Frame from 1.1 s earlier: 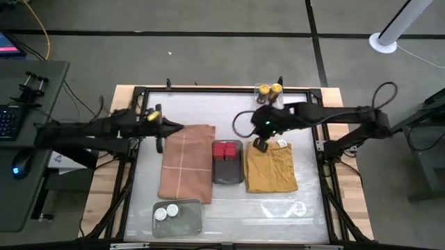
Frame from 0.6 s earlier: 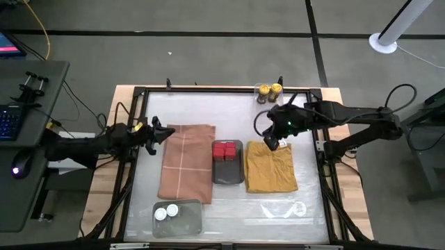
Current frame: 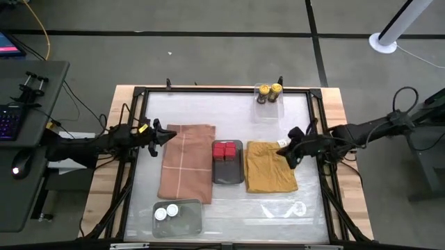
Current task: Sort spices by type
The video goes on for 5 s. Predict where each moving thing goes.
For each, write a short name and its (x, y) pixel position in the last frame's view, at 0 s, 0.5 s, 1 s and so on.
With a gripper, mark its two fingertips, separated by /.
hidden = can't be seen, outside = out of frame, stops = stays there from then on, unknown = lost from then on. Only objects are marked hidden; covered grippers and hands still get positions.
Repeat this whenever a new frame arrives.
robot's right gripper: (277, 153)/(277, 153) (272, 145)/(272, 145) (273, 149)/(273, 149) (275, 148)/(275, 148) stops

